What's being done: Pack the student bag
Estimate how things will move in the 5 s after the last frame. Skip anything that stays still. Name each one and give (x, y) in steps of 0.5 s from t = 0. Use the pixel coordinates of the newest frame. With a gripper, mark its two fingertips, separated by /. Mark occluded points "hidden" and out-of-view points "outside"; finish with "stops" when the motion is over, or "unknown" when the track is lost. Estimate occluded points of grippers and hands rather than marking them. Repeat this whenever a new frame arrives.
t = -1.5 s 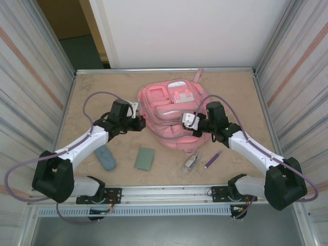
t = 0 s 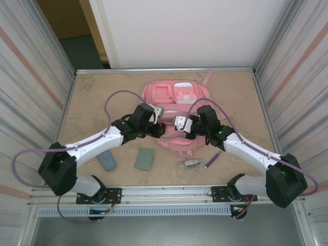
robot's left gripper: (165, 127)/(165, 127) (161, 129)/(161, 129) (137, 125)/(137, 125) (157, 129)/(164, 132) (168, 131)/(173, 133) (168, 131)/(168, 131) (161, 134)/(161, 134) (161, 135)/(161, 135) stops
robot's right gripper: (178, 123)/(178, 123) (179, 125)/(179, 125) (186, 125)/(186, 125) (185, 125)/(185, 125) (180, 128)/(180, 128) (179, 128)/(179, 127) (178, 115)/(184, 107) (161, 120)/(170, 117) (155, 127)/(166, 124) (156, 126)/(156, 126) (151, 122)/(151, 122)

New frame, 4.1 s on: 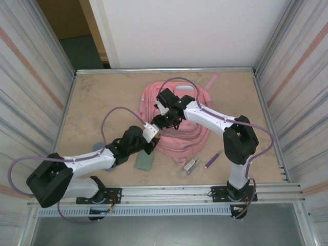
pink backpack: (176, 118) (175, 118) (175, 117) (175, 118) (177, 120) (178, 121) (178, 121) (178, 120) (178, 118) (177, 117) (177, 112)
clear plastic lead case with white label: (189, 167) (189, 167) (189, 167) (190, 168) (192, 170) (195, 172) stops
robot's left gripper: (160, 136)/(160, 136) (157, 135)/(157, 135) (160, 136)/(160, 136) (148, 128)/(148, 128) (150, 127)/(150, 127) (150, 115)/(150, 115) (143, 107)/(148, 108) (146, 106)/(155, 115) (159, 110)/(163, 124) (164, 105)/(164, 107) (160, 84)/(161, 86)
robot's right gripper: (155, 127)/(166, 124) (155, 125)/(155, 125) (150, 122)/(150, 122) (155, 119)/(156, 119) (166, 122)/(167, 122) (174, 119)/(174, 119) (173, 115)/(173, 115) (168, 115)/(168, 115) (167, 116)/(167, 116) (180, 107)/(193, 102) (203, 123)/(220, 128)

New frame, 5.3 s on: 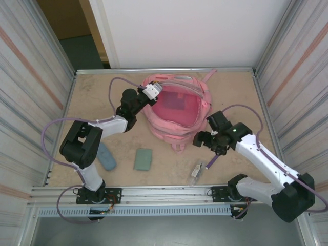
pink backpack: (177, 108) (169, 110) (168, 110) (168, 110) (168, 110) (168, 110) (168, 110) (168, 110) (168, 110) (170, 108) (171, 107)
green wallet: (143, 159) (143, 159) (143, 159) (143, 159) (143, 159) (140, 158) (140, 155) (167, 125) (194, 118) (193, 122) (170, 133)
robot's left gripper: (158, 81)/(160, 82) (149, 102)/(151, 104) (138, 114)/(148, 119) (137, 153)/(141, 152) (137, 161)/(137, 161) (134, 160)/(134, 160) (133, 152)/(136, 149) (133, 130)/(139, 126) (145, 126)/(153, 123) (152, 117)/(152, 117) (155, 94)/(155, 94)
robot's right gripper: (197, 142)/(214, 148) (180, 142)/(196, 143) (161, 151)/(174, 149) (149, 160)/(159, 159) (142, 160)/(150, 160) (139, 158)/(144, 158) (140, 156)/(142, 156) (167, 127)/(169, 127) (200, 119)/(202, 119) (198, 123)/(200, 123) (175, 137)/(176, 135)

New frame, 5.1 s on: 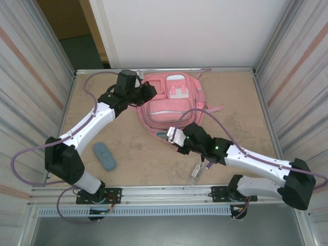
pink backpack: (171, 107) (171, 107) (172, 107) (174, 106) (174, 107) (175, 108) (175, 109) (171, 103) (167, 104) (165, 104) (157, 101)
green wallet: (165, 136) (196, 108) (194, 114) (193, 116) (167, 131) (166, 128) hidden hidden hidden hidden hidden
robot's left gripper: (156, 91)/(157, 91) (147, 109)/(155, 105) (149, 114)/(156, 111) (154, 111)/(154, 111) (158, 97)/(158, 97) (159, 96)/(159, 96) (159, 97)/(159, 97) (158, 98)/(158, 98) (156, 97)/(156, 97) (154, 97)/(154, 97) (152, 98)/(152, 98)
robot's right gripper: (174, 137)/(175, 135) (201, 112)/(203, 110) (199, 118)/(201, 117) (197, 120)/(199, 119) (172, 137)/(173, 135) (177, 126)/(179, 124) (178, 126)/(179, 124) (170, 111)/(170, 109) (167, 105)/(167, 103) (163, 98)/(163, 96) (166, 101)/(166, 94)

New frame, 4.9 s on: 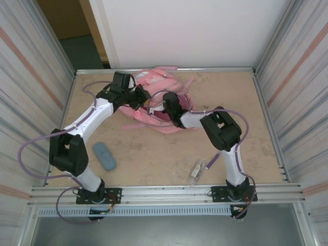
pink backpack: (157, 101) (157, 102) (157, 103) (157, 104) (157, 104) (159, 106) (166, 112) (173, 118) (176, 121) (173, 119) (168, 111)
robot's left gripper: (152, 97)/(152, 97) (151, 99)/(152, 99) (145, 103)/(149, 101) (169, 110)/(176, 120) (167, 112)/(169, 114) (168, 96)/(168, 97) (174, 97)/(174, 97) (177, 99)/(178, 99) (177, 98)/(177, 99) (175, 98)/(175, 98) (171, 95)/(171, 95)
robot's right gripper: (164, 97)/(164, 90) (174, 113)/(175, 104) (176, 129)/(180, 121) (212, 110)/(224, 111) (213, 118)/(225, 120) (199, 121)/(206, 125) (181, 116)/(186, 121) (177, 117)/(180, 121) (171, 108)/(172, 110) (171, 108)/(175, 114) (188, 117)/(194, 122)

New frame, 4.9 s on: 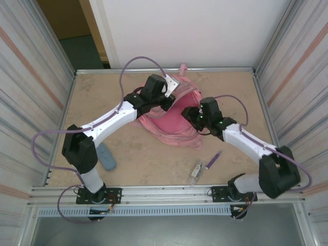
pink backpack: (169, 112) (165, 107) (163, 106) (162, 106) (162, 106) (162, 106) (162, 106) (162, 106) (164, 106) (167, 108) (170, 110)
blue glasses case: (105, 156) (105, 156) (105, 156) (105, 156) (107, 154) (142, 138) (160, 135) (163, 129) (169, 124) (182, 123) (195, 122)
robot's left gripper: (172, 94)/(172, 94) (163, 102)/(170, 107) (114, 118)/(133, 116) (94, 159)/(111, 150) (104, 162)/(113, 155) (137, 139)/(146, 138) (159, 137)/(168, 140) (157, 134)/(166, 136) (157, 120)/(169, 126) (159, 116)/(166, 126) (168, 116)/(168, 117)
robot's right gripper: (184, 112)/(189, 118) (198, 128)/(207, 131) (190, 115)/(200, 115) (185, 112)/(195, 112) (180, 116)/(190, 115) (172, 114)/(181, 114) (165, 117)/(172, 121) (159, 120)/(166, 124) (178, 113)/(182, 117) (210, 108)/(213, 113) (210, 115)/(213, 120)

